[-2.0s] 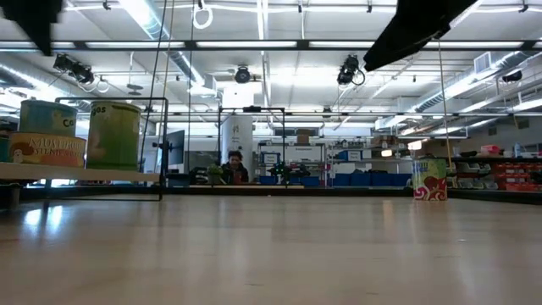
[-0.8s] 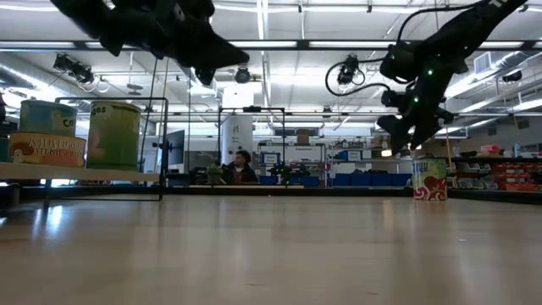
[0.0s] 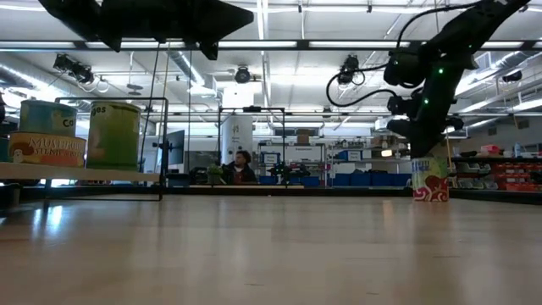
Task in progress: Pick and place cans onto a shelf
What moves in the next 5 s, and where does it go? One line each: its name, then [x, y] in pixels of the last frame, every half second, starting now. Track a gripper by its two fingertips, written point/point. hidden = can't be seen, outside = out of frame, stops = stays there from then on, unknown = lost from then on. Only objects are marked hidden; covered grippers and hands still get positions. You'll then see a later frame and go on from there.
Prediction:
green and red tomato can: [430, 180] [433, 180] [419, 179] [355, 176] [345, 176] [326, 176] [307, 175] [304, 175] [302, 175] [297, 175] [283, 174]
robot's left gripper: [254, 17]/[254, 16] [254, 18]/[254, 17] [255, 20]/[255, 19] [259, 33]/[256, 21] [271, 66]/[271, 39] [308, 106]/[320, 90] [315, 124]/[327, 105] [319, 118]/[329, 101] [305, 121]/[317, 100] [276, 159]/[288, 146] [301, 164]/[313, 157]
robot's right gripper: [414, 166]/[415, 166] [430, 151]/[430, 151] [427, 171]/[427, 171] [371, 160]/[371, 160] [379, 154]/[379, 154] [349, 157]/[349, 157] [337, 161]/[337, 161] [330, 176]/[330, 176] [327, 174]/[327, 174] [327, 172]/[326, 172] [305, 171]/[305, 171]

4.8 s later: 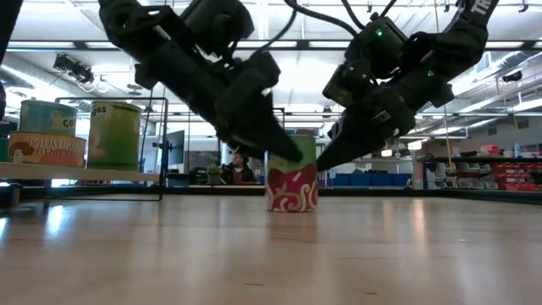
green and red tomato can: [291, 174] [271, 175] [252, 41] hidden hidden hidden hidden hidden hidden hidden hidden
robot's left gripper: [290, 165]/[301, 158] [299, 170]/[309, 165] [280, 59]/[283, 32] outside outside outside outside outside outside outside outside
robot's right gripper: [315, 171]/[315, 171] [313, 173]/[312, 173] [331, 172]/[331, 172] [332, 142]/[332, 142] [285, 23]/[285, 24] [288, 15]/[289, 16] [287, 16]/[288, 17] [288, 16]/[288, 17] [288, 18]/[289, 19] [288, 18]/[291, 25] [288, 17]/[291, 27]

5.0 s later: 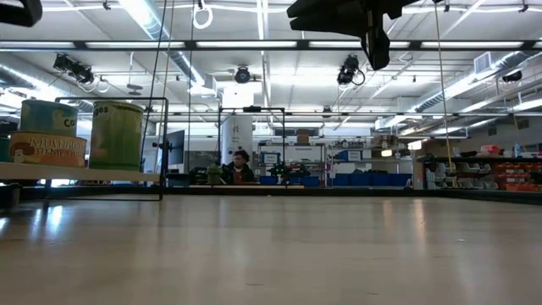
robot's left gripper: outside outside outside outside outside outside outside [135, 19]/[134, 17] [135, 31]/[133, 29] [145, 71]/[144, 70] [145, 72]/[144, 71]
robot's right gripper: [288, 17]/[291, 27] [286, 19]/[289, 29] [282, 30]/[285, 37] [274, 43]/[277, 46] [269, 50]/[270, 52] [344, 40]/[344, 42] [374, 51]/[374, 54] [421, 45]/[419, 50] [434, 50]/[429, 55] [431, 73]/[426, 78] [431, 73]/[426, 78]

